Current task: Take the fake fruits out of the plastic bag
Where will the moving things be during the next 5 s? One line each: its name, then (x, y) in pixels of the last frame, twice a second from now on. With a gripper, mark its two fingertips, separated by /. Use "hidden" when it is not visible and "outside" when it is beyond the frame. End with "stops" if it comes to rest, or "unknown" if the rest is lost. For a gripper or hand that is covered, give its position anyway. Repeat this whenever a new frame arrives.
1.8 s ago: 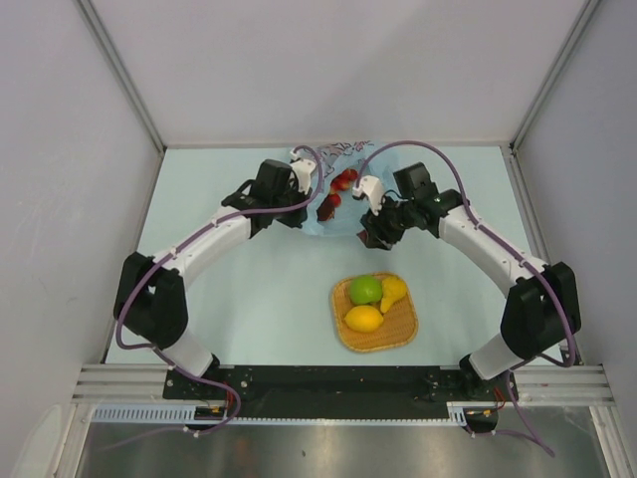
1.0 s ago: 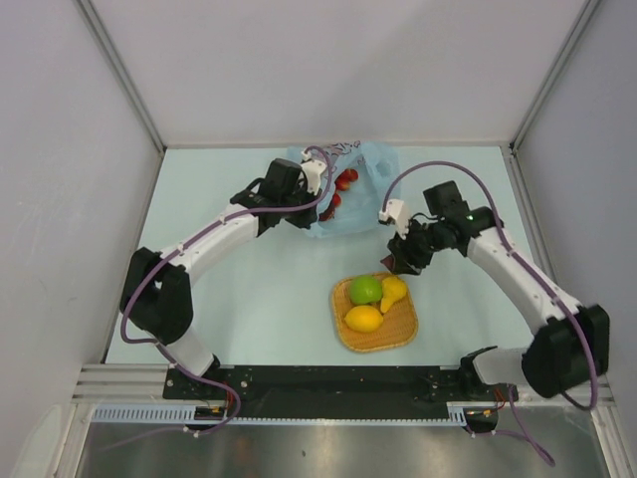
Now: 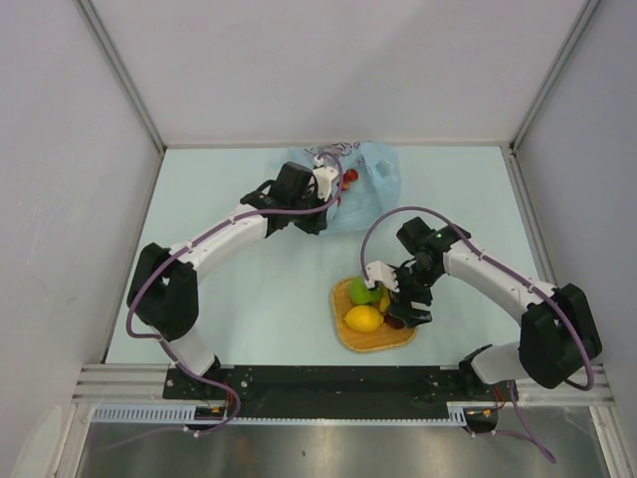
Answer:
large dark maroon fruit: hidden (327, 210) (322, 209) (321, 210) (325, 205) (356, 199) (355, 249) (354, 276) hidden hidden hidden
robot's left gripper: (326, 226)/(326, 226) (327, 211)/(327, 211) (297, 206)/(297, 206) (291, 207)/(291, 207) (295, 209)/(295, 209) (300, 213)/(300, 213) (304, 211)/(304, 211) (307, 212)/(307, 212) (314, 207)/(314, 207) (317, 209)/(317, 209) (311, 207)/(311, 207)
robot's right gripper: (408, 326)/(402, 298) (389, 246)/(394, 233) (335, 202)/(349, 193) (309, 213)/(331, 197) (321, 209)/(334, 198) (345, 198)/(357, 182) (358, 263)/(358, 242) (353, 284)/(352, 264) (387, 337)/(381, 315) (393, 334)/(390, 312) (389, 342)/(383, 320)

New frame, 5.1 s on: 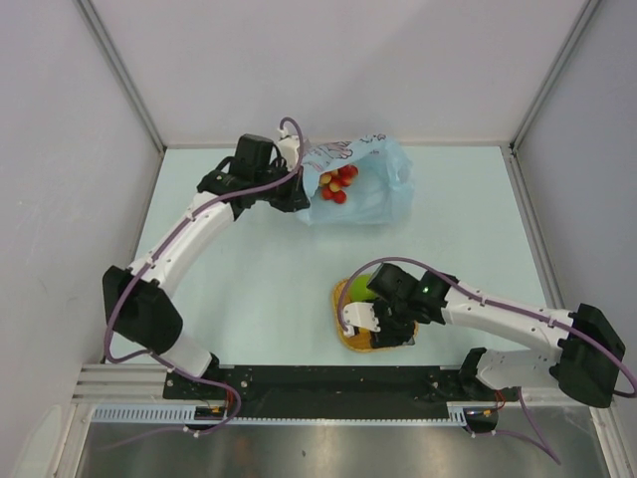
light blue plastic bag: (357, 182) (353, 186) (344, 189) (323, 192) (317, 199) (307, 197) (307, 202) (310, 198) (305, 196) (306, 203) (310, 206)
bunch of red berries: (338, 183) (338, 185) (336, 192) (324, 198) hidden (312, 206) (313, 207) hidden (310, 225) (313, 243) (313, 241)
robot's left gripper: (309, 205)/(309, 205) (306, 215)/(306, 215) (296, 230)/(296, 230) (269, 223)/(269, 223) (275, 231)/(275, 231) (285, 240)/(285, 240) (283, 242)/(283, 242) (282, 236)/(282, 236) (275, 215)/(275, 215) (274, 218)/(274, 218) (272, 228)/(272, 228)
robot's right gripper: (391, 342)/(386, 321) (389, 339)/(381, 302) (342, 238)/(360, 212) (308, 202)/(326, 191) (278, 190)/(301, 177) (269, 202)/(294, 187) (264, 215)/(288, 200) (275, 216)/(290, 206) (286, 206)/(301, 191) (295, 239)/(307, 221) (292, 222)/(303, 204)

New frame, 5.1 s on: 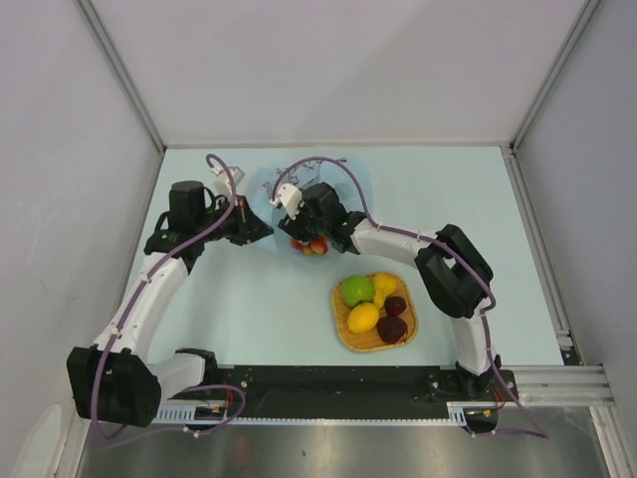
dark green avocado: hidden (285, 227) (281, 228) (279, 226) (274, 220) (267, 217) (319, 275) (332, 279) (350, 312) (362, 332) (364, 330)
robot's left gripper: (272, 229)/(272, 229) (272, 229)/(272, 229) (257, 226)/(257, 226) (250, 225)/(250, 225) (250, 225)/(250, 225) (251, 224)/(251, 224) (251, 222)/(251, 222) (248, 221)/(248, 221) (248, 227)/(248, 227) stops
robot's right gripper: (293, 231)/(304, 213) (295, 219)/(311, 194) (276, 233)/(286, 210) (282, 235)/(291, 213) (281, 230)/(286, 216) (270, 224)/(276, 208) (317, 281)/(320, 268) (324, 270)/(328, 258) (346, 318)/(346, 305) (359, 337)/(356, 324) (357, 331)/(356, 318)

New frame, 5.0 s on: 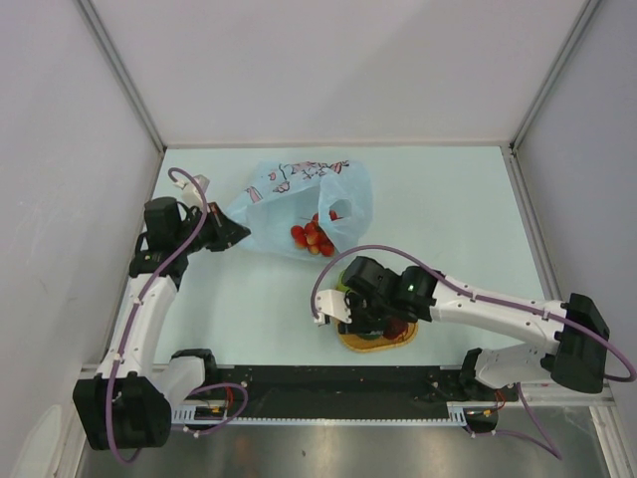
bunch of red berries: (313, 235) (313, 235) (313, 235) (313, 235) (313, 235) (313, 235) (316, 237) (317, 238) (319, 239) (313, 238) (300, 239)
robot's right gripper: (357, 331)/(356, 318) (356, 334)/(354, 322) (353, 337)/(350, 308) (333, 261)/(335, 256) (338, 272)/(340, 267) (336, 280)/(339, 269) (288, 240)/(294, 221) (304, 239)/(305, 211) (320, 231)/(318, 213) (323, 227)/(323, 227) (294, 218)/(294, 218)

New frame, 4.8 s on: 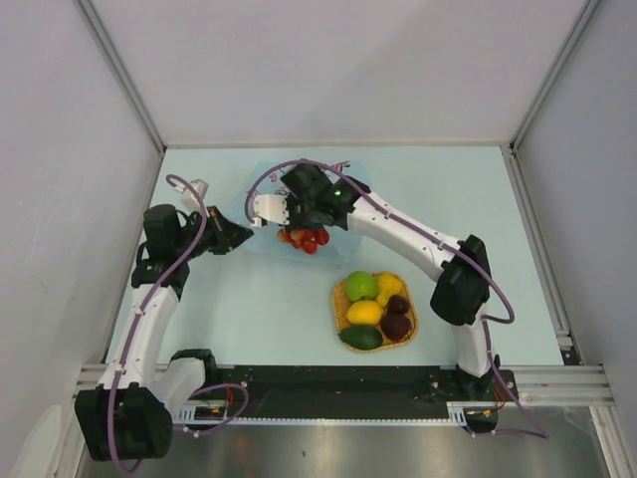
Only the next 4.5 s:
bunch of red berries: (304, 236) (293, 244) (356, 293) (379, 309) (381, 304) (379, 309) (378, 310) (377, 308) stops
robot's left gripper: (251, 231)/(251, 231) (250, 231)/(250, 231) (250, 235)/(250, 235) (251, 236)/(251, 236) (250, 236)/(250, 236) (250, 237)/(250, 237) (250, 237)/(250, 237) (250, 237)/(250, 237) (245, 239)/(256, 236) (220, 221)/(249, 222)
robot's right gripper: (303, 219)/(303, 219) (292, 224)/(292, 224) (360, 270)/(360, 270) (381, 286)/(381, 286) (380, 284)/(380, 284) (383, 291)/(383, 291) (385, 298)/(384, 284) (382, 304)/(382, 272) (382, 240)/(400, 213) (461, 224)/(490, 227)

